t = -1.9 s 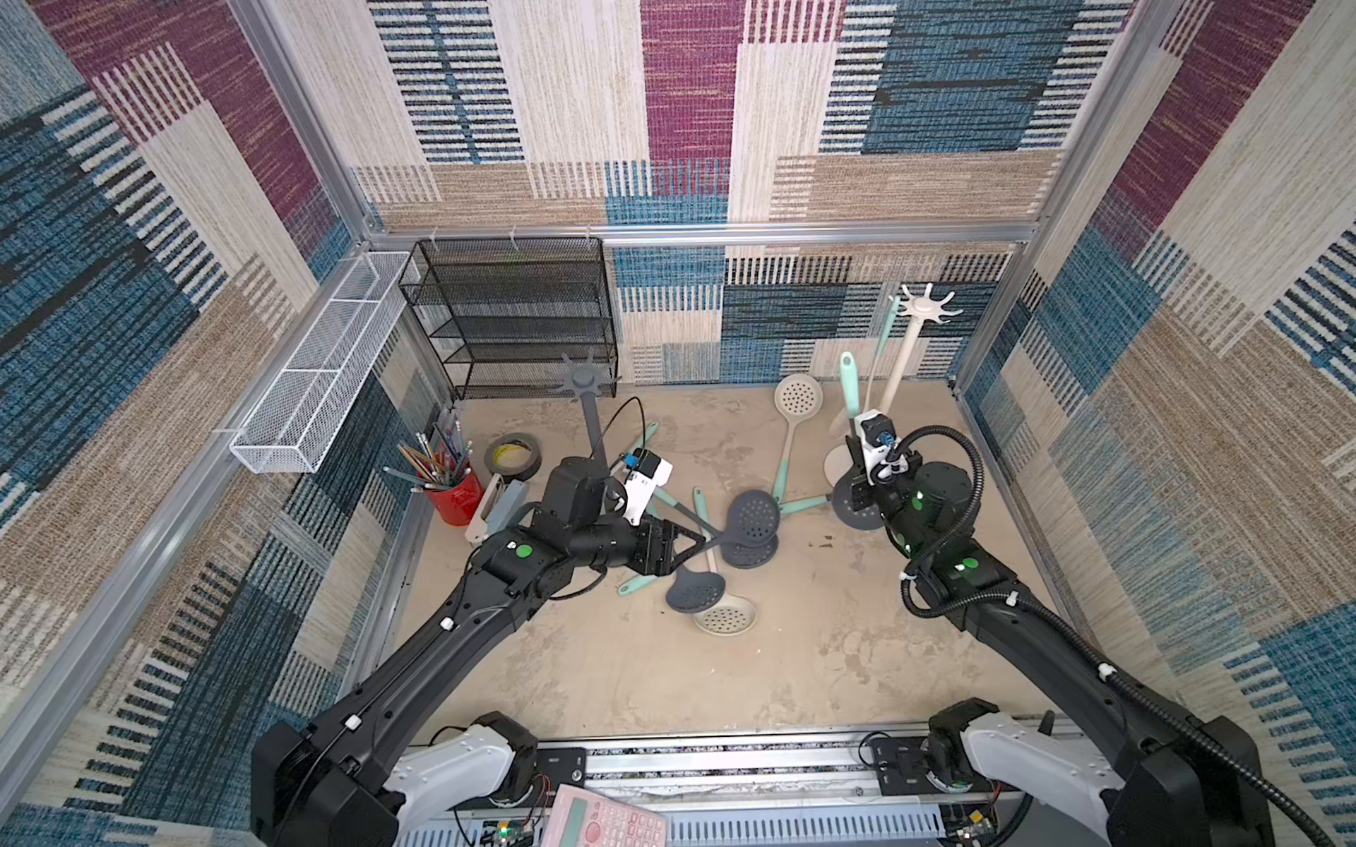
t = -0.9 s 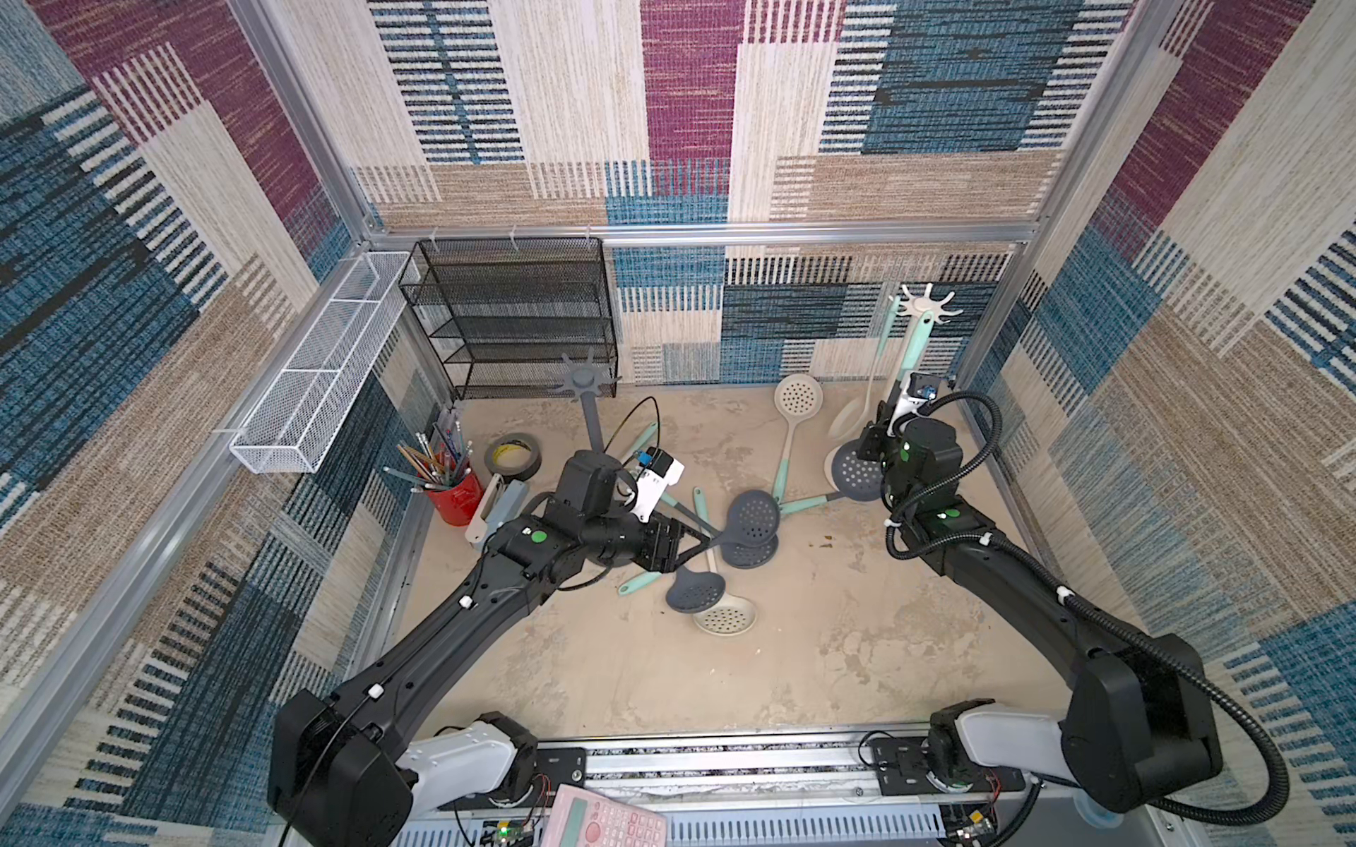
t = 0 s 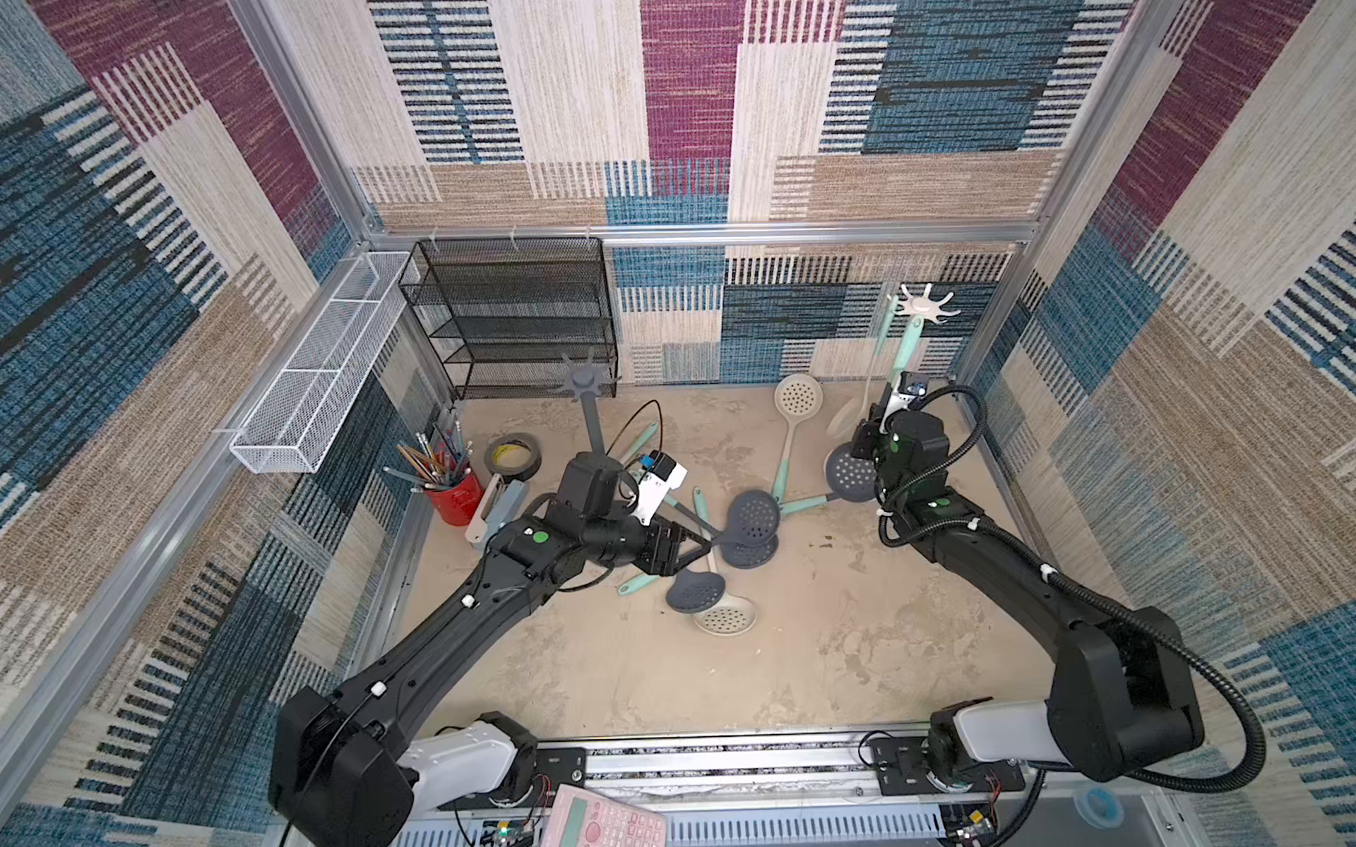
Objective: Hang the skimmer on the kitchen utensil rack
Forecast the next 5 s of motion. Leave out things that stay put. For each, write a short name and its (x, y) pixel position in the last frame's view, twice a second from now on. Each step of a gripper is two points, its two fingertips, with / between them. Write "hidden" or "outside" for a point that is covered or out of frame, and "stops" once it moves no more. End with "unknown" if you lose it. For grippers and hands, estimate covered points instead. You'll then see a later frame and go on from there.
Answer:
robot's left gripper: (686, 536)/(710, 548) (670, 542)/(697, 554) (651, 570)/(681, 577) (640, 585)/(671, 589) (631, 596)/(662, 595) (625, 603)/(655, 595) (622, 590)/(648, 577) (613, 584)/(639, 571) (607, 570)/(633, 558) (606, 567)/(632, 557) (625, 554)/(644, 545)
robot's right gripper: (872, 407)/(881, 408) (860, 400)/(895, 399) (774, 469)/(803, 455) (721, 529)/(736, 503) (700, 547)/(704, 519) (694, 557)/(694, 531) (690, 563)/(689, 540) (690, 564)/(689, 548) (692, 557)/(691, 551) (697, 545)/(697, 539) (710, 536)/(711, 530)

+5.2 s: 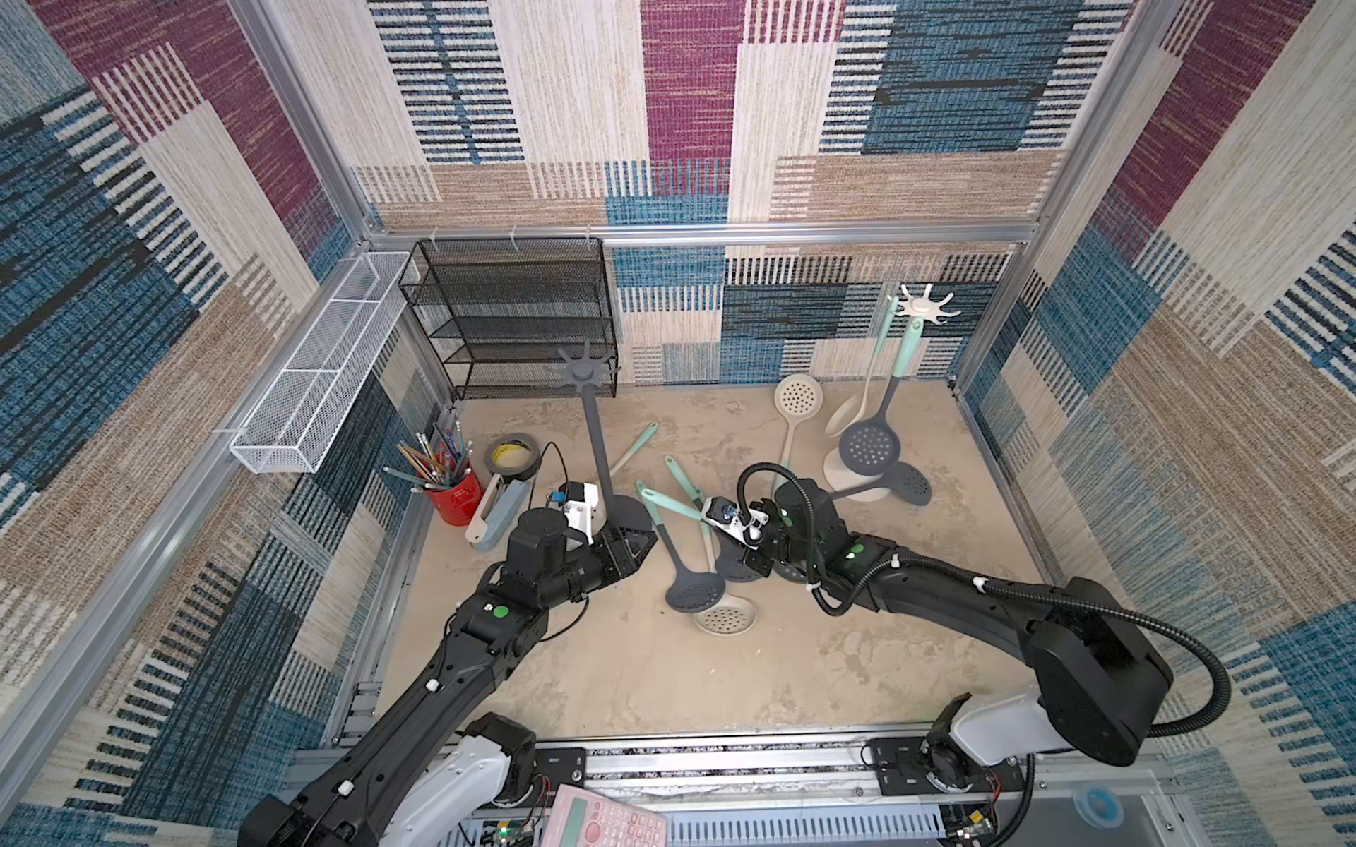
grey skimmer with mint handle: (735, 529) (752, 529) (761, 528) (766, 527) (774, 527) (786, 524) (798, 520) (798, 519) (794, 519) stops
robot's left gripper: (638, 544)/(655, 536) (670, 522)/(685, 514) (701, 493)/(715, 488) (730, 471)/(731, 471) (753, 473)/(754, 473) (755, 474)/(756, 474) (743, 482)/(758, 482) (761, 467)/(774, 467) (771, 461)/(774, 461) stops
robot's right gripper: (717, 530)/(719, 524) (729, 524)/(733, 518) (735, 521)/(739, 516) (742, 518)/(746, 513) (745, 521)/(750, 515) (754, 517)/(759, 512) (775, 501)/(780, 498) (776, 500)/(781, 496) (767, 511)/(785, 496) (769, 511)/(785, 490) (768, 519)/(776, 501)

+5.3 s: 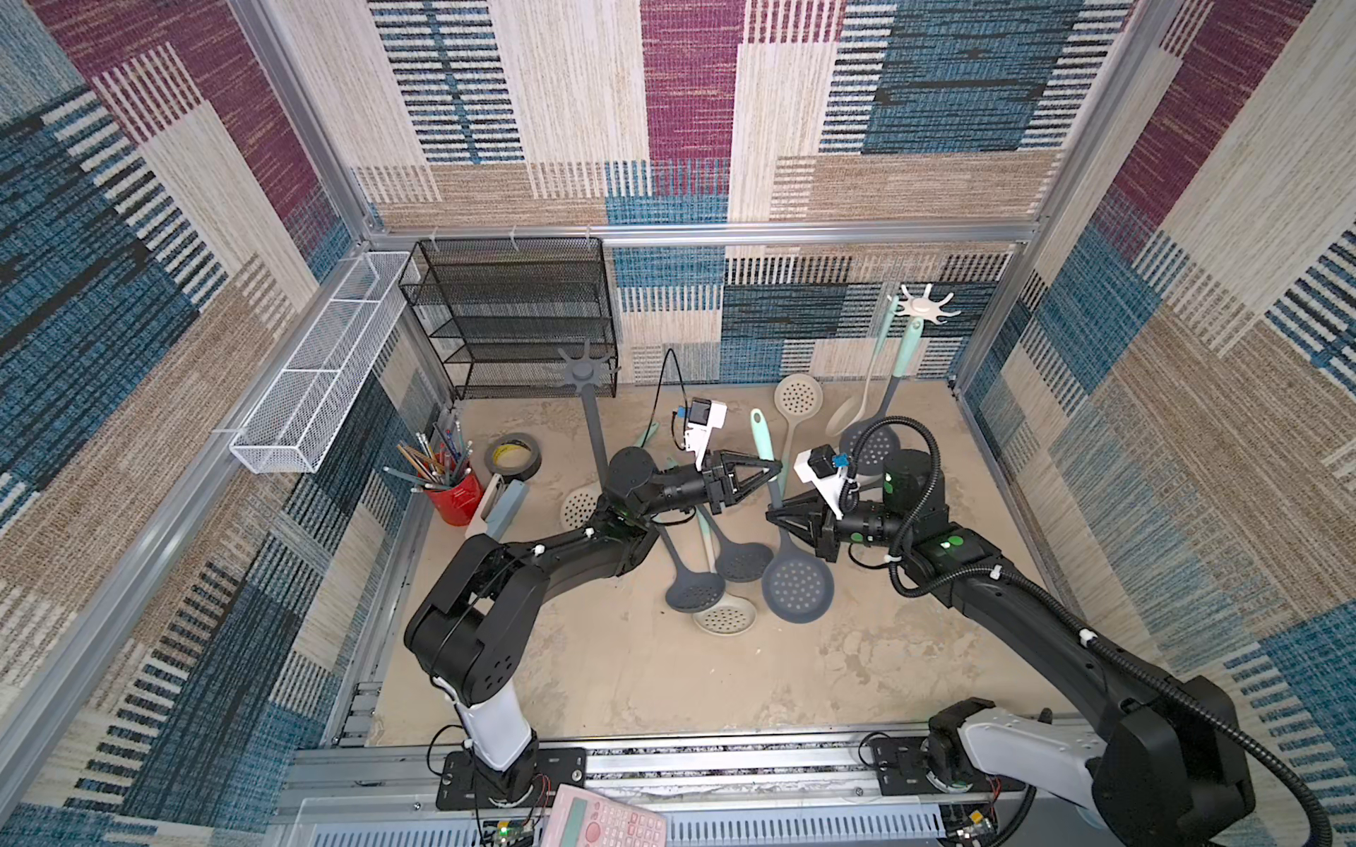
grey skimmer with mint handle: (786, 527) (792, 507) (805, 460) (820, 431) (839, 417) (843, 416) (846, 416) (850, 415) (851, 412) stops
robot's left gripper: (777, 464)/(778, 466) (764, 465)/(774, 471) (737, 478)/(758, 490) (709, 498)/(739, 517) stops
robot's right gripper: (766, 515)/(767, 511) (782, 497)/(784, 495) (797, 440)/(800, 439) (820, 413)/(822, 412) (835, 403)/(837, 403) (848, 403)/(850, 402) (851, 404)/(853, 403) (850, 404)/(852, 403) (852, 401)/(854, 400) stops

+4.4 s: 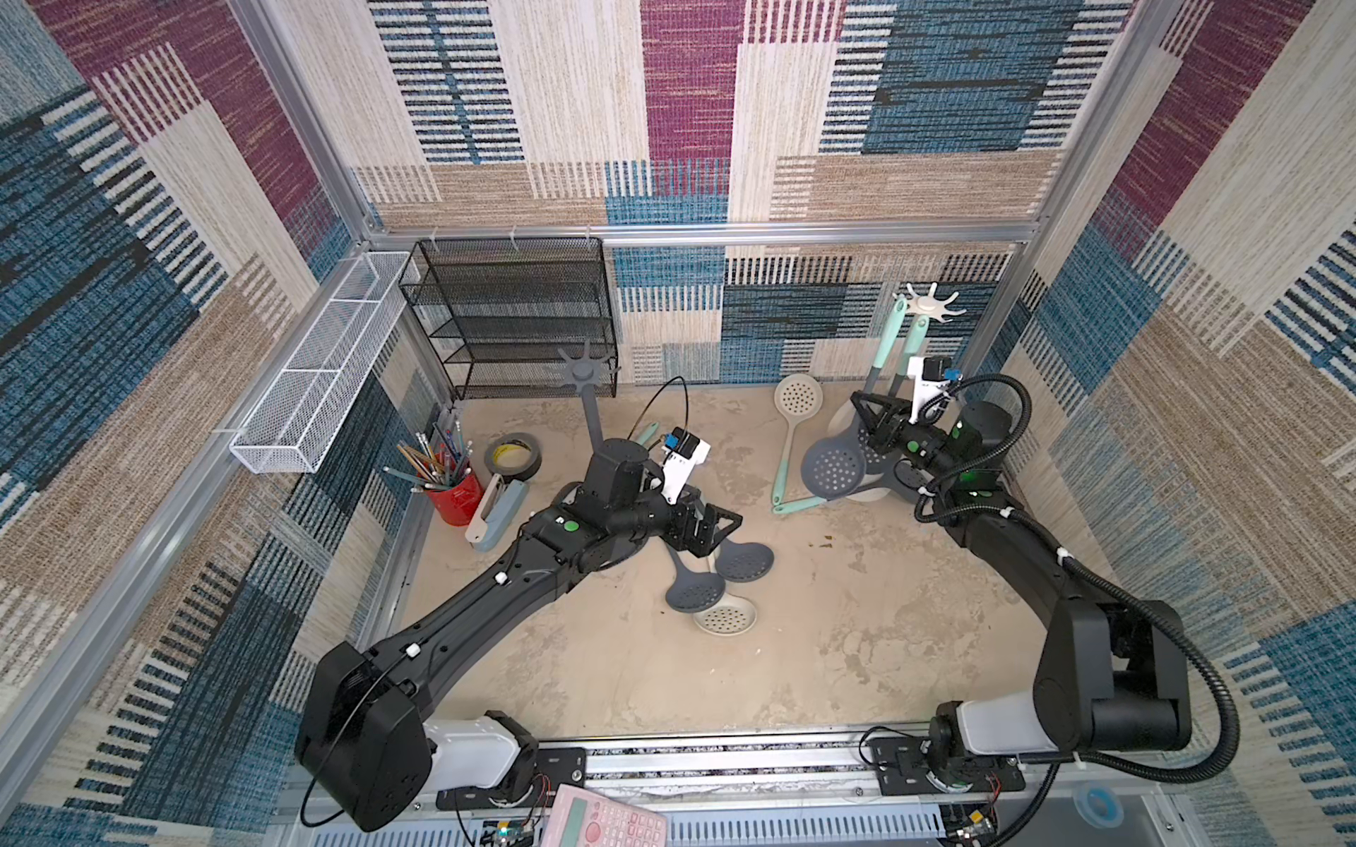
robot's left gripper: (700, 495)/(740, 521) (701, 495)/(740, 522) (699, 493)/(740, 520) (695, 499)/(736, 523) (698, 521)/(740, 541) (658, 564)/(705, 577) (613, 591)/(662, 590) (611, 593)/(657, 586) (612, 592)/(658, 584) (613, 588)/(658, 581) (629, 573)/(671, 568)
robot's right gripper: (855, 395)/(857, 394) (858, 397)/(860, 397) (873, 386)/(894, 389) (861, 437)/(886, 442) (814, 496)/(836, 499) (743, 494)/(764, 490) (698, 479)/(719, 473) (681, 480)/(701, 472) (670, 474)/(686, 467) (675, 472)/(683, 469) (683, 451)/(691, 447)

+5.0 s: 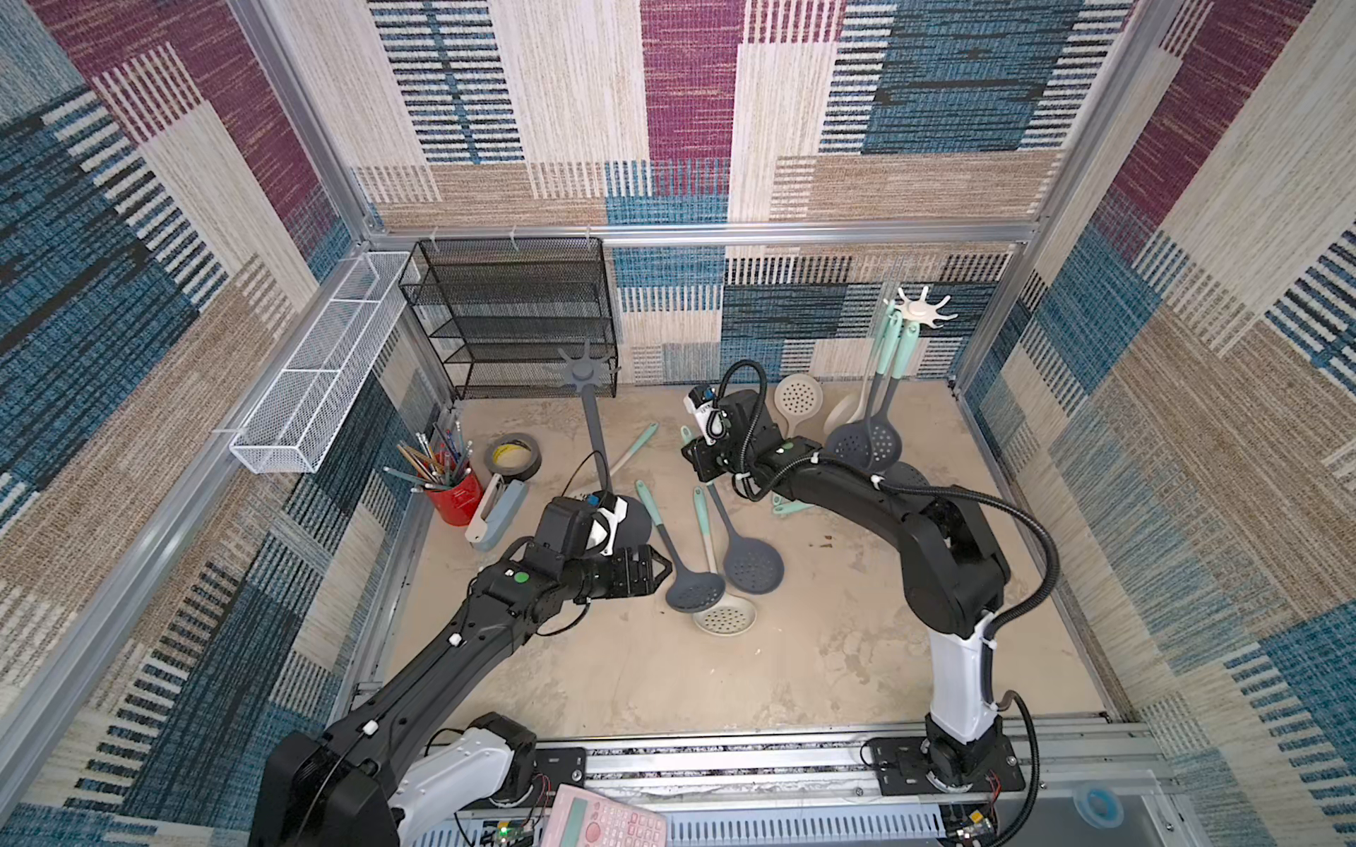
grey skimmer with mint handle: (729, 521) (761, 536) (773, 544) (775, 540) (777, 535) (778, 529) (778, 518) (782, 512) (790, 508) (836, 495) (890, 470)
robot's left gripper: (629, 573)/(670, 568) (671, 540)/(704, 547) (721, 500)/(749, 514) (758, 478)/(776, 489) (777, 472)/(781, 474) (775, 464)/(779, 466) (774, 451)/(778, 453) (775, 446)/(778, 447) (770, 446)/(774, 447) (748, 459)/(773, 466) (730, 469)/(767, 487)
robot's right gripper: (683, 451)/(691, 447) (714, 456)/(722, 451) (735, 458)/(743, 453) (743, 459)/(751, 454) (747, 454)/(766, 444) (784, 459)/(812, 448) (777, 498)/(801, 486) (757, 492)/(775, 482) (757, 484)/(763, 481) (816, 464)/(822, 463) (873, 436)/(880, 435)

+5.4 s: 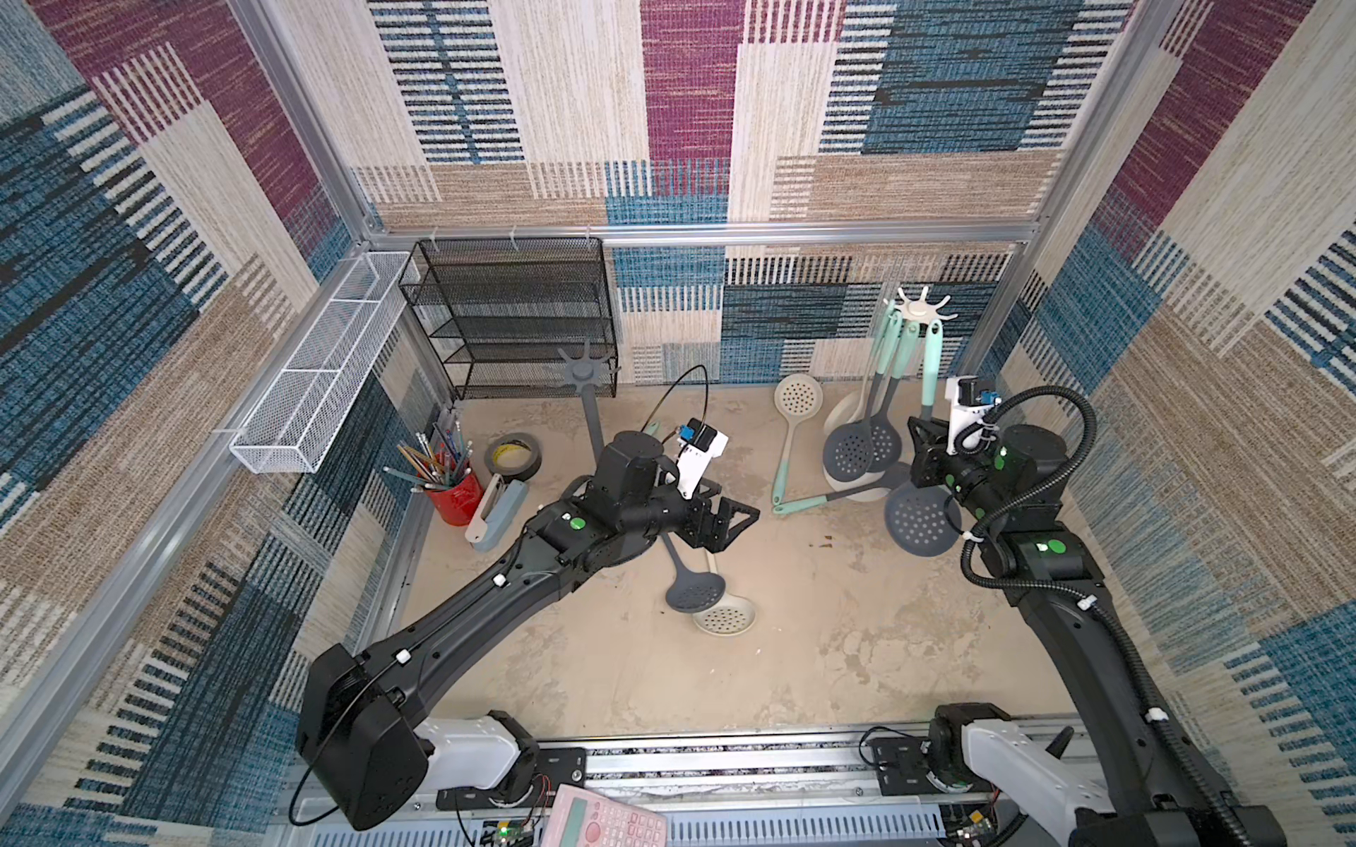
grey skimmer with mint handle: (926, 453) (941, 440) (947, 434) (943, 439) (934, 443) (924, 435) (917, 425) (909, 415) stops
robot's left gripper: (720, 489)/(758, 515) (721, 495)/(756, 527) (714, 494)/(746, 533) (707, 487)/(742, 526) (707, 487)/(742, 526) (708, 487)/(743, 526) (708, 487)/(743, 526) (708, 486)/(743, 526) (712, 493)/(747, 528) (675, 532)/(713, 552) (644, 571)/(686, 583)
robot's right gripper: (910, 420)/(917, 419) (924, 411)/(930, 410) (930, 406)/(936, 405) (924, 413)/(929, 412) (917, 417)/(923, 416) (912, 410)/(919, 409) (906, 410)/(921, 408) (918, 417)/(948, 418) (873, 469)/(899, 473) (802, 506)/(826, 506) (733, 517)/(756, 513)

